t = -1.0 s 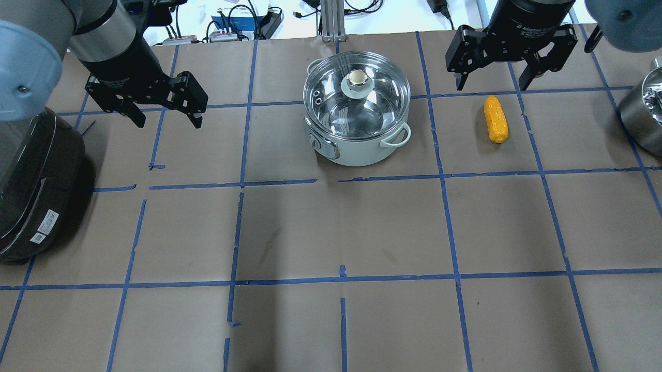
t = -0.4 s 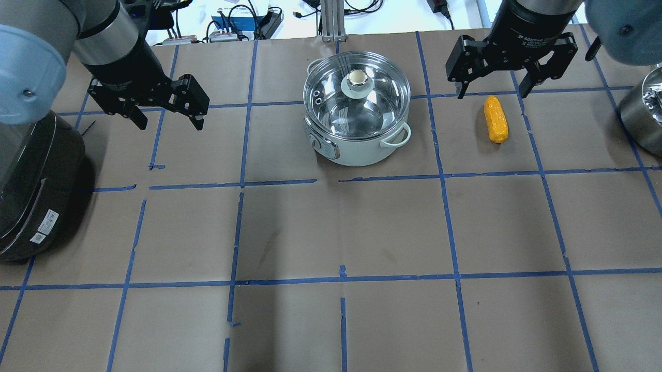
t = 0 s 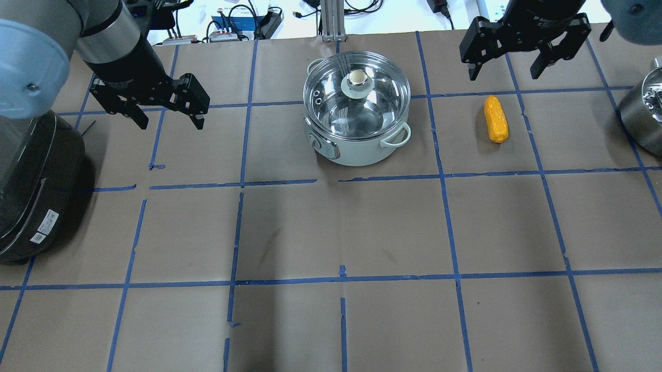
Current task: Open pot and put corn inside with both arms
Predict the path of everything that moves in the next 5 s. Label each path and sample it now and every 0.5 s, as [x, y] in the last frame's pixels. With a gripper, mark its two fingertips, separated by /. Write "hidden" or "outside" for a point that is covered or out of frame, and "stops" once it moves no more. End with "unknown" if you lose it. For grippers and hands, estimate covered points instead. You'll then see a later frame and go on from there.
glass pot lid: [357, 94] [357, 94] [357, 94] [357, 94] [357, 94] [357, 93] [329, 80] [252, 80] [208, 100] [196, 116] [198, 119]
yellow corn cob: [496, 119] [496, 119] [496, 119] [496, 119] [500, 117] [513, 97] [509, 90] [438, 84] [366, 93] [355, 111] [357, 114]
robot's left gripper: [149, 125]/[200, 125] [188, 69]/[238, 68] [281, 51]/[326, 50] [326, 69]/[367, 66] [340, 80]/[378, 77] [346, 82]/[371, 80] [330, 64]/[353, 63] [236, 62]/[259, 62] [193, 89]/[213, 89] [180, 106]/[198, 107] [183, 109]/[200, 109]
robot's right gripper: [473, 76]/[529, 75] [489, 62]/[534, 61] [481, 95]/[516, 95] [478, 119]/[510, 119] [487, 119]/[502, 119] [501, 94]/[518, 94] [504, 87]/[521, 87] [428, 83]/[445, 82] [358, 91]/[374, 90] [349, 110]/[364, 108] [346, 118]/[367, 116]

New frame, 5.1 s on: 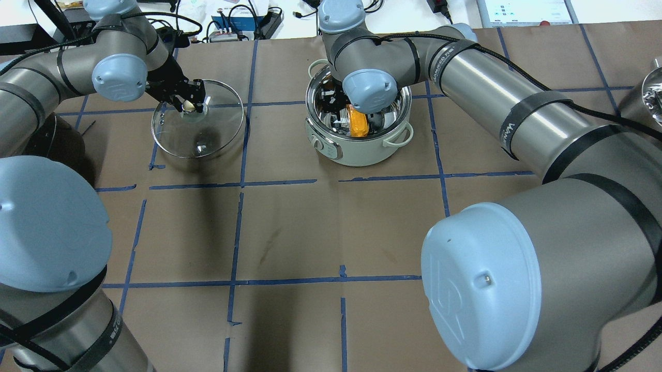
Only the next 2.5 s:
robot's left gripper: [183, 109]/[200, 109] [171, 103]/[205, 103] [173, 85]/[215, 85] [173, 90]/[222, 95] [169, 96]/[218, 100] [168, 95]/[217, 98]
robot's right gripper: [343, 117]/[369, 114] [343, 92]/[382, 89] [396, 78]/[446, 76] [431, 102]/[487, 102] [431, 102]/[488, 102] [422, 102]/[479, 103]

